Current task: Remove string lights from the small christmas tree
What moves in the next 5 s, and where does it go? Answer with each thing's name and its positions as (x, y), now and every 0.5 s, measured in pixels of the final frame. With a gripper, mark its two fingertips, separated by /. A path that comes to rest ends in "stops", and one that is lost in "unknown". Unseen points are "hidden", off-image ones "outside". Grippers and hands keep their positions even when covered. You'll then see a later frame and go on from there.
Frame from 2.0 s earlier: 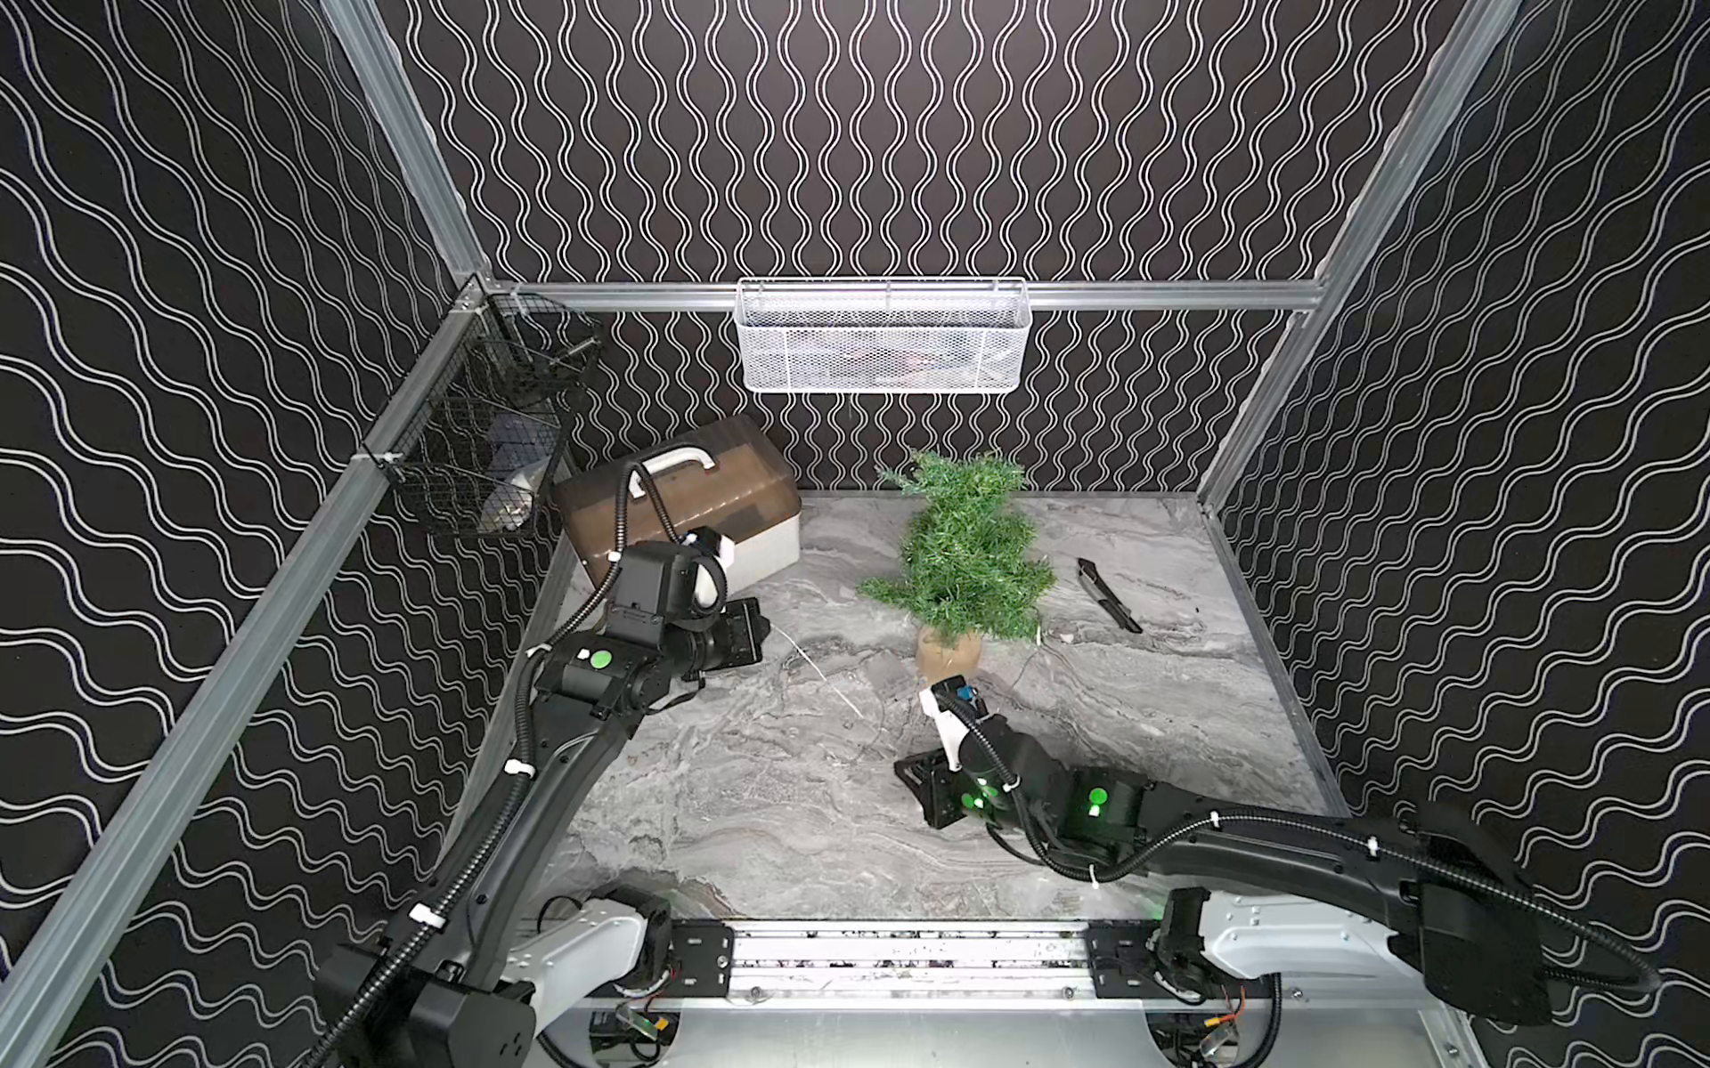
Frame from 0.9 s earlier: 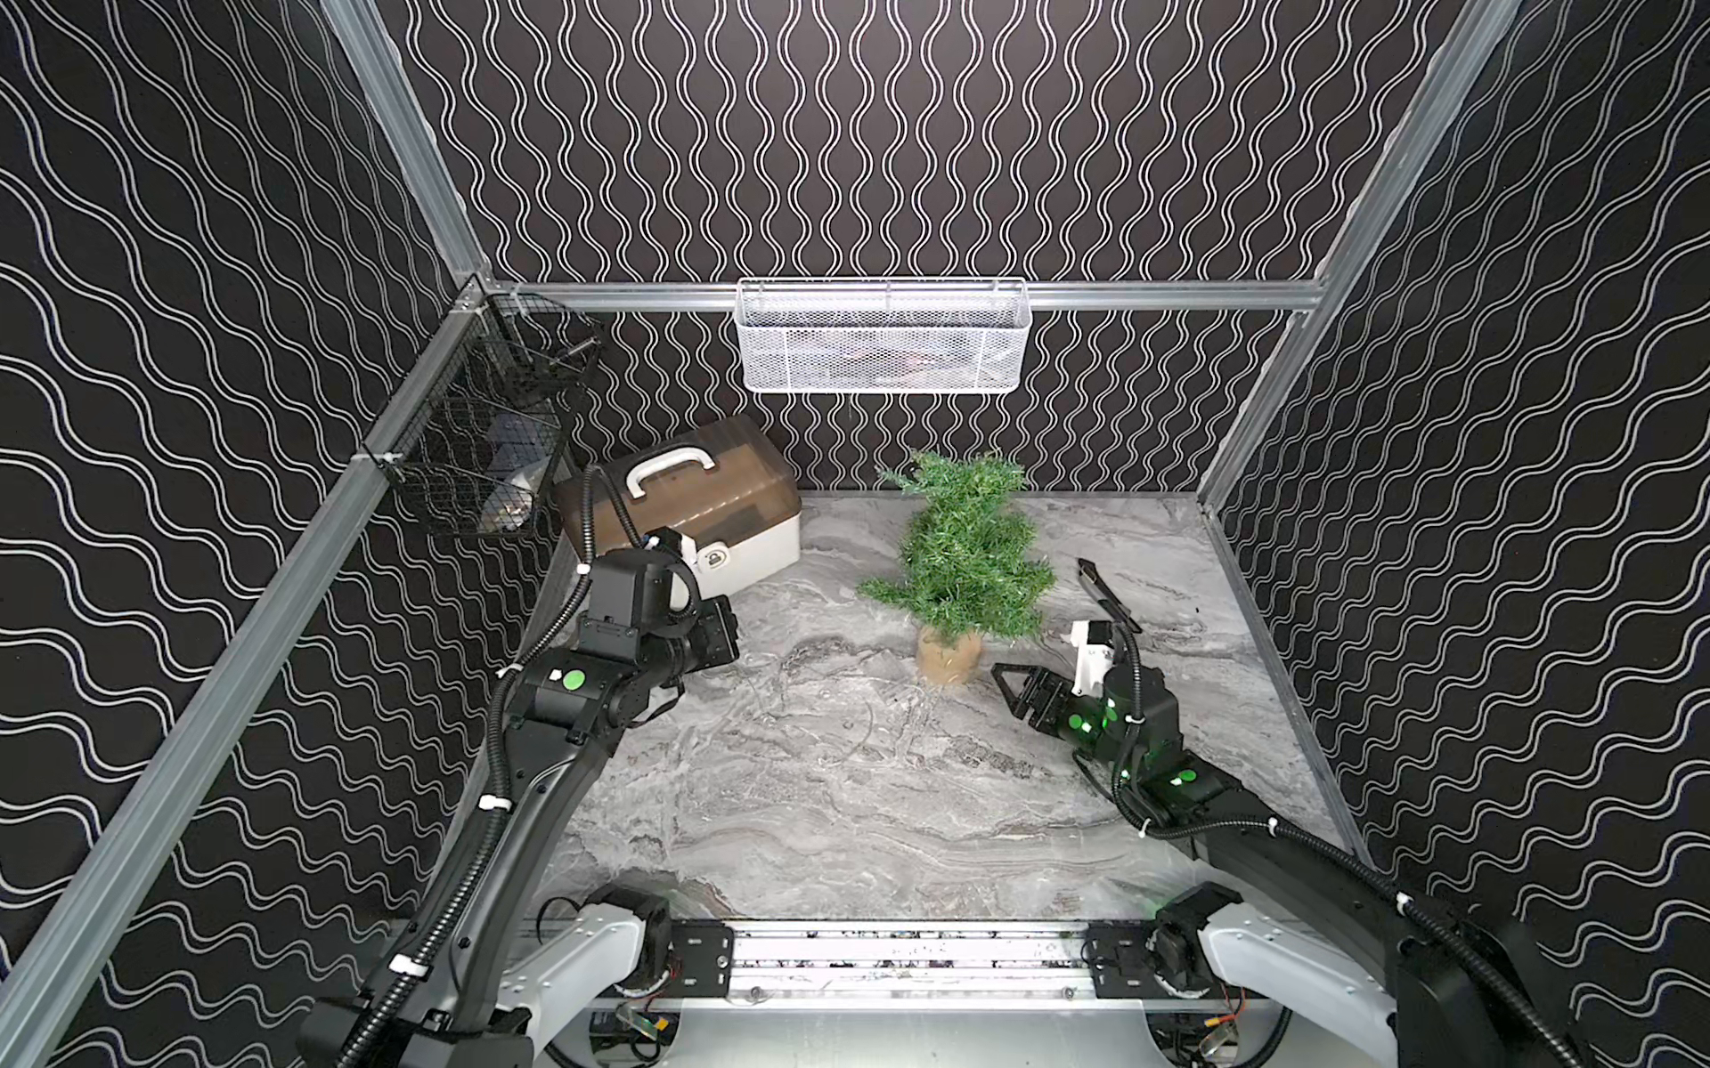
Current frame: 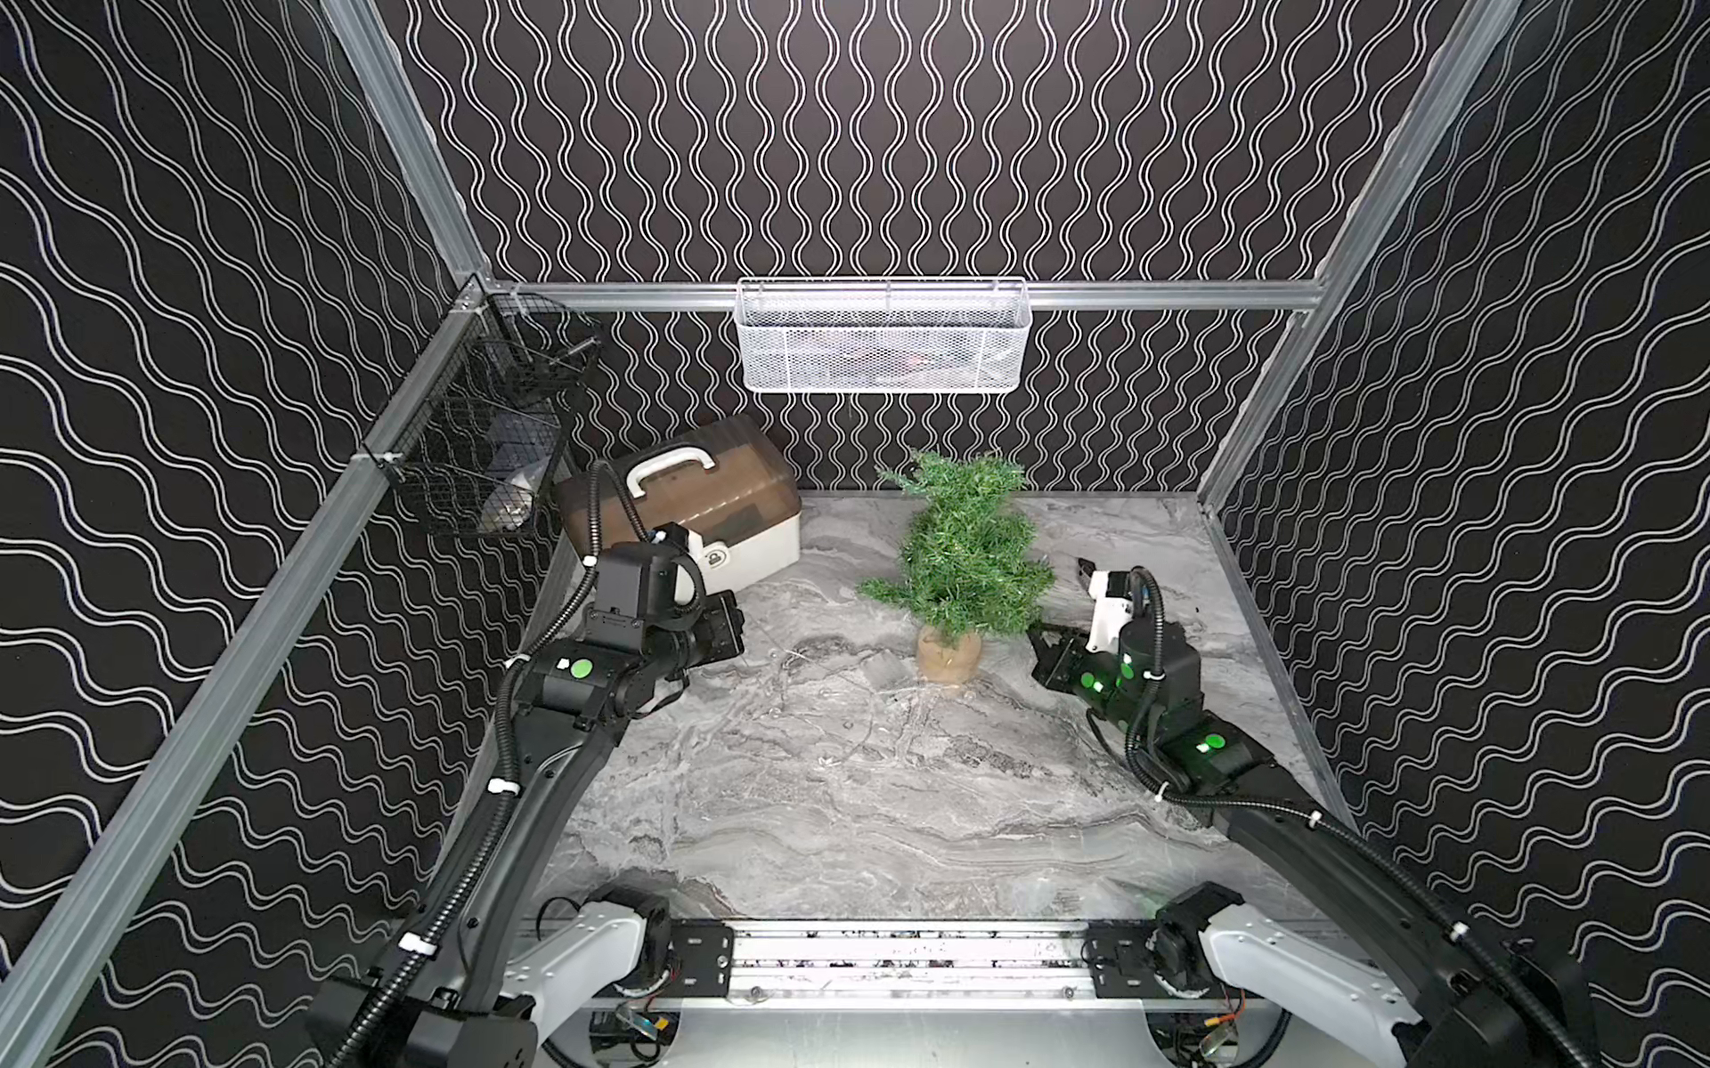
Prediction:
robot's left gripper: (740, 616)/(742, 616) (743, 619)/(745, 618) (751, 620)/(753, 620) (751, 619)/(753, 619) (751, 621)/(753, 620) (718, 621)/(721, 621) (690, 639)/(734, 623) (702, 633)/(742, 618) (708, 632)/(747, 618) (713, 633)/(750, 619) (748, 631)/(782, 619)
robot's right gripper: (1031, 626)/(1033, 627) (1083, 612)/(1085, 613) (1064, 702)/(1065, 703) (1097, 591)/(1099, 592) (1096, 577)/(1098, 578) (1014, 707)/(1043, 712) (988, 671)/(1019, 680) (1012, 645)/(1014, 645) (1061, 587)/(1063, 587) (1014, 637)/(1016, 637) (1027, 636)/(1029, 636)

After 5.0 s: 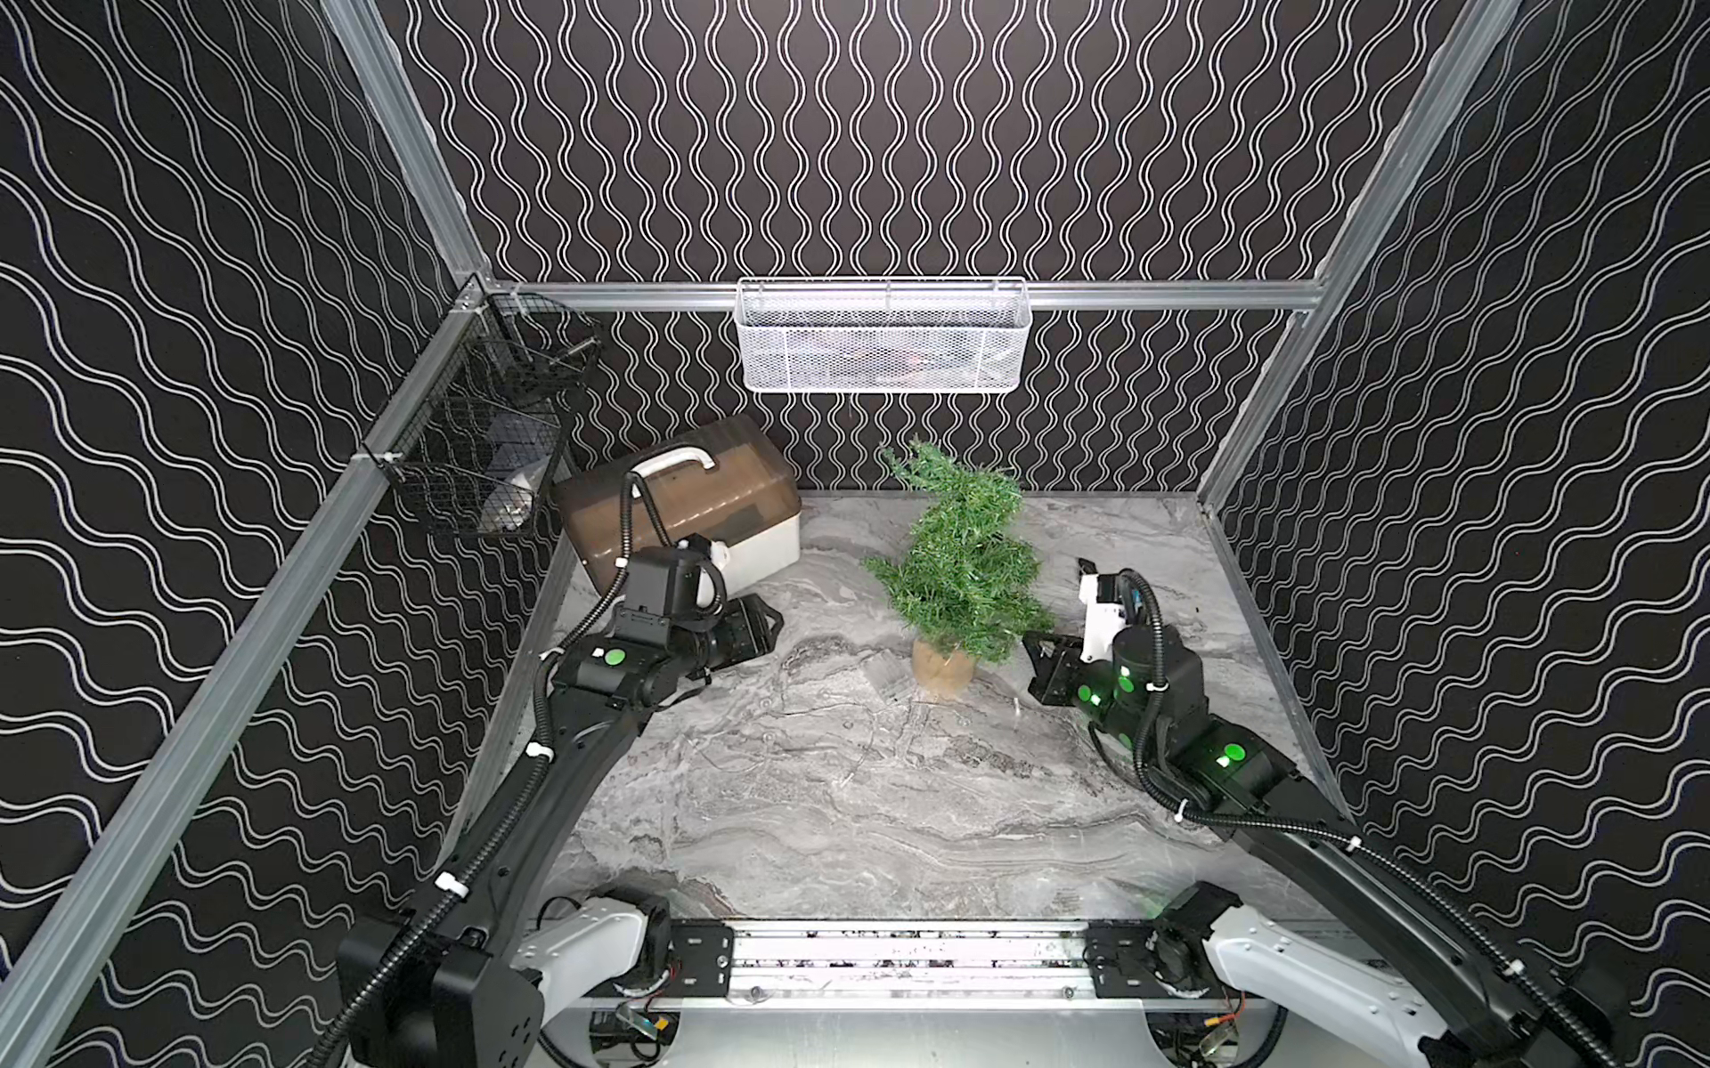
thin wire string lights: (922, 681) (912, 693) (900, 707) (896, 712) (895, 717) (891, 718) (883, 712) (869, 702) (853, 700) stops
robot's left gripper: (748, 631)/(782, 619) (773, 642)/(807, 632) (843, 675)/(873, 667) (856, 659)/(881, 646) (896, 680)/(918, 669) (909, 653)/(911, 652) (855, 618)/(856, 617) (795, 562)/(797, 562) (727, 561)/(729, 560) (692, 592)/(694, 591) (738, 605)/(740, 604)
robot's right gripper: (1027, 636)/(1029, 636) (986, 672)/(988, 672) (911, 707)/(913, 706) (916, 733)/(918, 732) (905, 738)/(907, 737) (919, 732)/(921, 731) (913, 696)/(963, 681) (973, 530)/(1052, 535) (957, 513)/(1034, 514) (1028, 633)/(1088, 636) (968, 750)/(996, 752)

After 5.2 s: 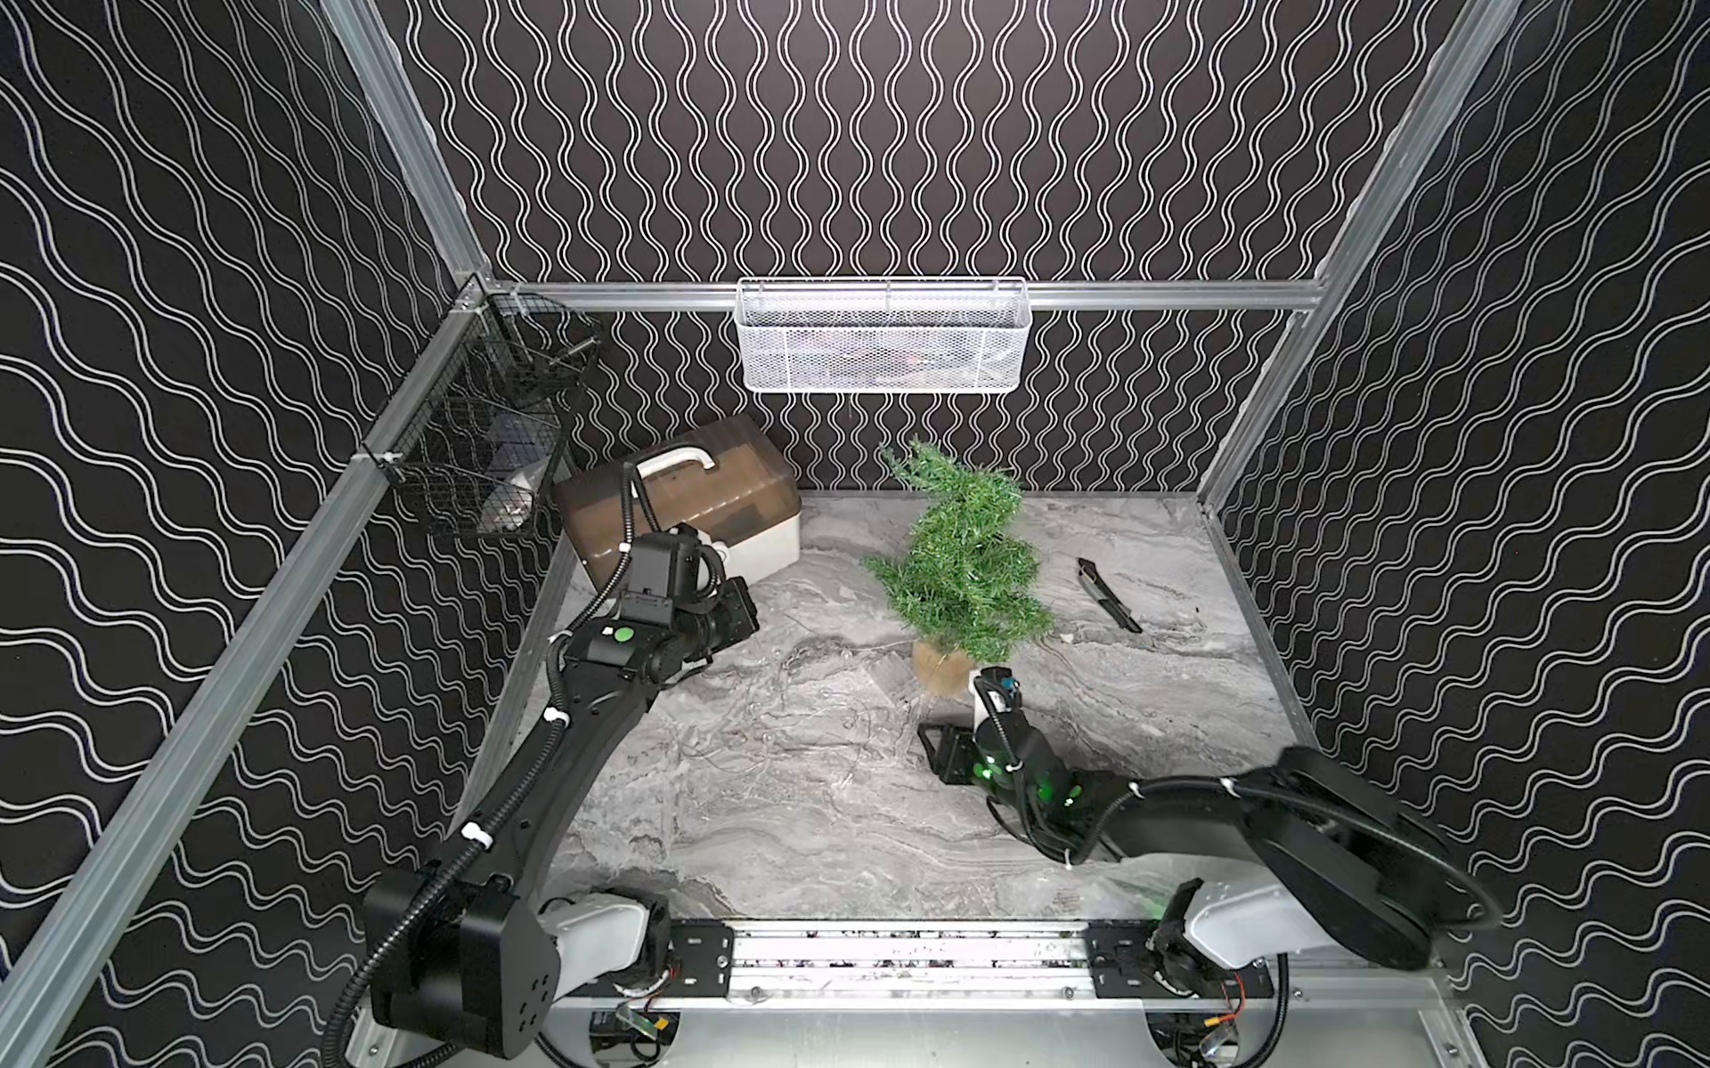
thin wire string lights: (852, 710) (852, 710) (852, 710) (852, 710) (850, 709) (831, 700) (809, 686) (794, 680) (785, 685) (794, 709) (804, 726)
robot's left gripper: (753, 609)/(755, 608) (743, 611)/(744, 610) (743, 603)/(745, 603) (747, 601)/(749, 601) (747, 599)/(749, 599) (688, 550)/(689, 549) (647, 547)/(648, 546) (624, 552)/(626, 550) (625, 557)/(626, 556) (695, 590)/(700, 587) (690, 636)/(754, 610)
robot's right gripper: (922, 728)/(949, 729) (963, 693)/(996, 698) (985, 545)/(1056, 552) (943, 519)/(1010, 515) (937, 497)/(979, 496) (956, 493)/(966, 492) (971, 469)/(979, 467) (990, 466)/(997, 465) (990, 495)/(998, 493) (983, 507)/(1001, 504) (980, 517)/(1048, 505)

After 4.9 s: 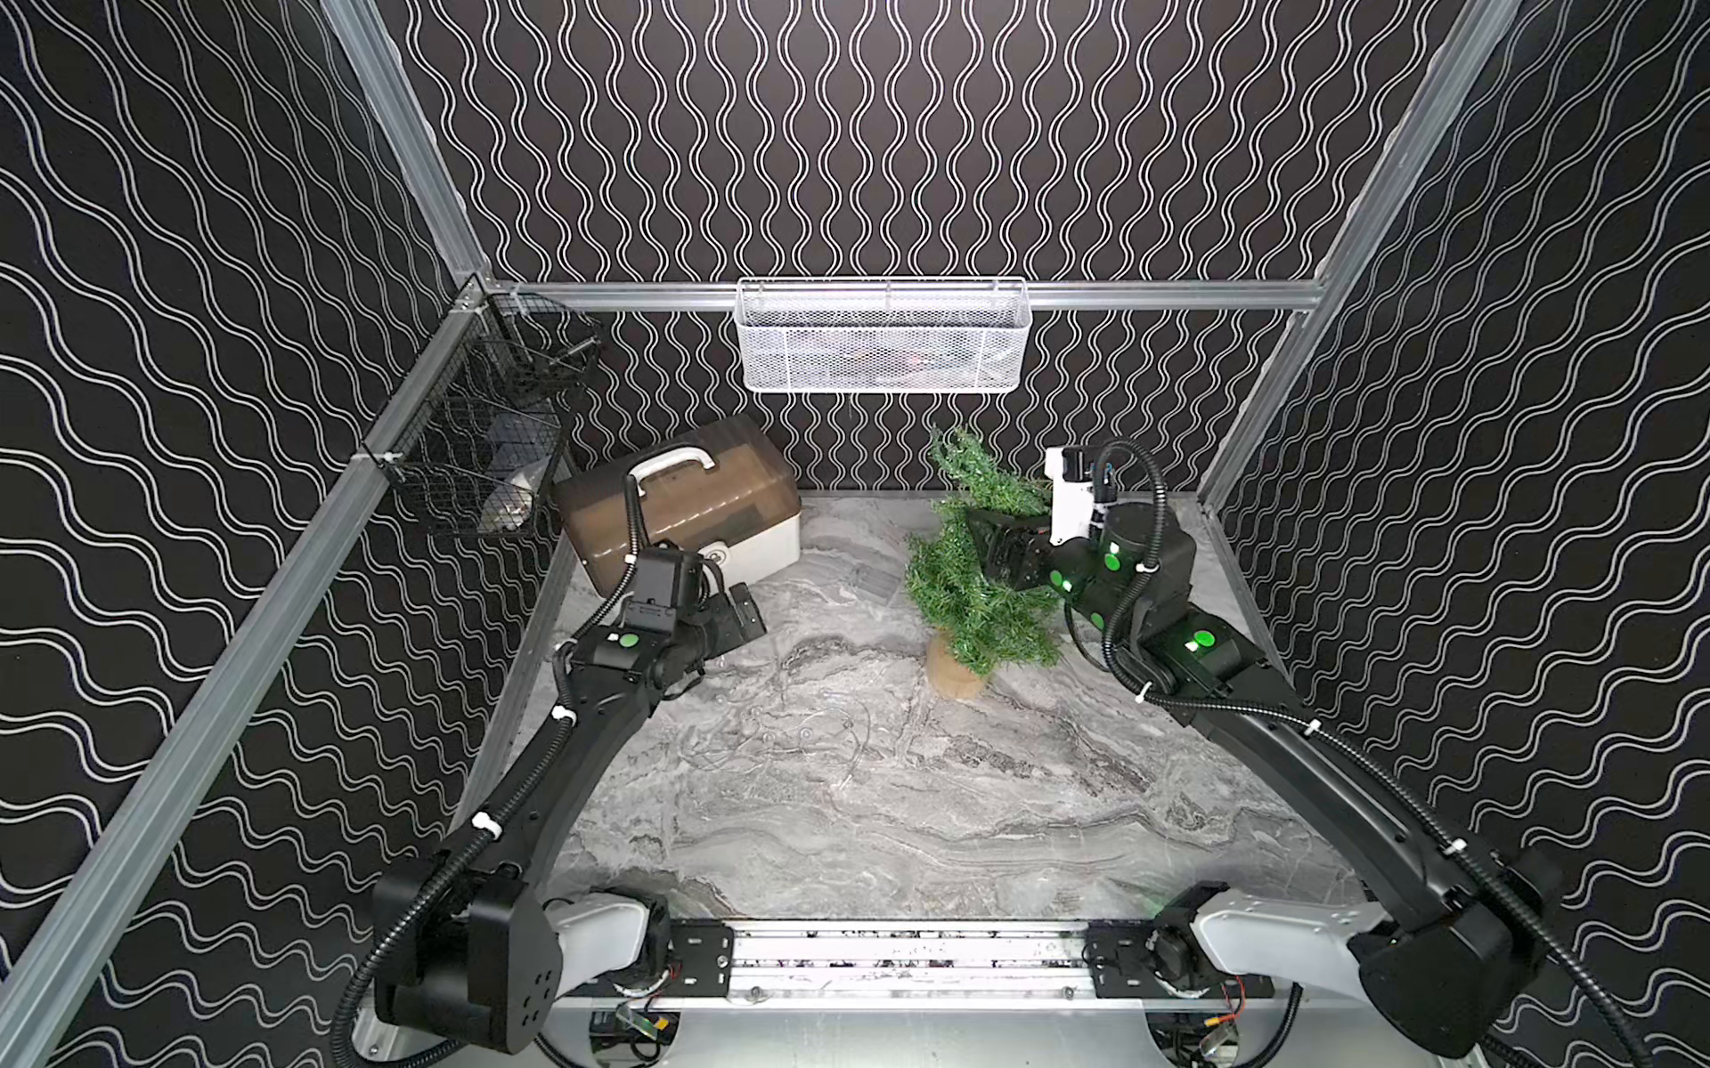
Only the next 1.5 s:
robot's left gripper: (693, 637)/(756, 608) (669, 618)/(738, 605) (673, 656)/(739, 662) (671, 648)/(735, 649)
robot's right gripper: (972, 512)/(1033, 501) (1080, 555)/(1160, 563) (1134, 666)/(1207, 687) (1112, 647)/(1179, 665)

